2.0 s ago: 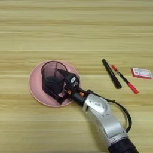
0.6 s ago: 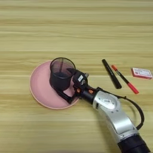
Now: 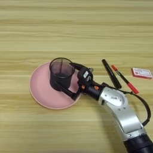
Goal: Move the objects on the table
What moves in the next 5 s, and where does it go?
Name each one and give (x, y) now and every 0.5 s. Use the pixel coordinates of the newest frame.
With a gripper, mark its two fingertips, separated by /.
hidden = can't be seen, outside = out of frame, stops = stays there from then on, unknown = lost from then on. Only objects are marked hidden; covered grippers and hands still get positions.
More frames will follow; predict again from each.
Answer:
pink plate: (56, 85) (56, 85) (56, 86) (56, 86) (58, 87) (65, 95) (67, 97) (67, 96) (70, 91) (74, 84) (78, 82)
black mesh pen holder: (62, 74) (62, 73) (62, 73) (63, 73) (65, 74) (73, 80) (73, 82) (72, 81) (77, 77) (83, 72) (85, 70)
black robot gripper: (55, 82)/(69, 63) (64, 81)/(78, 63) (71, 79)/(86, 62) (73, 81)/(87, 65) (75, 82)/(88, 65) (78, 82)/(91, 64) (79, 80)/(92, 63) (80, 76)/(94, 60) (83, 74)/(98, 58) (88, 71)/(104, 56) (92, 69)/(108, 55)

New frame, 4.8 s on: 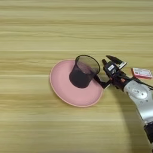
pink plate: (76, 83) (79, 80) stops
black mesh pen holder: (84, 71) (87, 68) stops
black robot gripper: (90, 70)/(106, 56) (94, 67)/(111, 53) (102, 63)/(121, 51) (110, 59)/(132, 50) (120, 68)/(143, 61) (127, 78)/(149, 72) (126, 84)/(147, 77) (121, 87)/(142, 80) (119, 85)/(139, 78) (121, 82)/(135, 78) (123, 82)/(132, 78)

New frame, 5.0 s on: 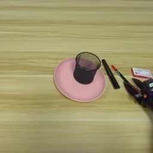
black mesh pen holder: (86, 68) (86, 68) (86, 68) (86, 68) (86, 68) (84, 69) (81, 70) stops
red and black pen: (126, 79) (126, 79) (123, 79) (120, 77) (112, 70) (103, 70) (96, 74) (96, 76) (95, 76) (94, 77) (94, 77)
black robot gripper: (123, 82)/(132, 78) (125, 82)/(129, 80) (122, 81)/(126, 79) (119, 78)/(123, 76) (111, 72)/(115, 70) (102, 72)/(106, 70) (96, 75)/(99, 73) (96, 77)/(99, 75) (96, 78)/(99, 75) (94, 78)/(100, 74) (92, 78)/(103, 71)

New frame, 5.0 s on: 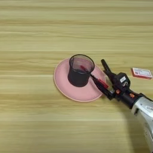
black mesh pen holder: (81, 70) (81, 70) (81, 70) (81, 70) (80, 70) (80, 70) (79, 70) (80, 67) (82, 61) (91, 52) (106, 47)
black robot gripper: (92, 78)/(103, 71) (88, 80)/(104, 68) (83, 81)/(99, 68) (77, 82)/(93, 67) (74, 81)/(89, 66) (71, 79)/(86, 65) (69, 77)/(83, 63) (70, 72)/(83, 58) (71, 66)/(85, 52) (80, 57)/(95, 45) (94, 52)/(112, 41)

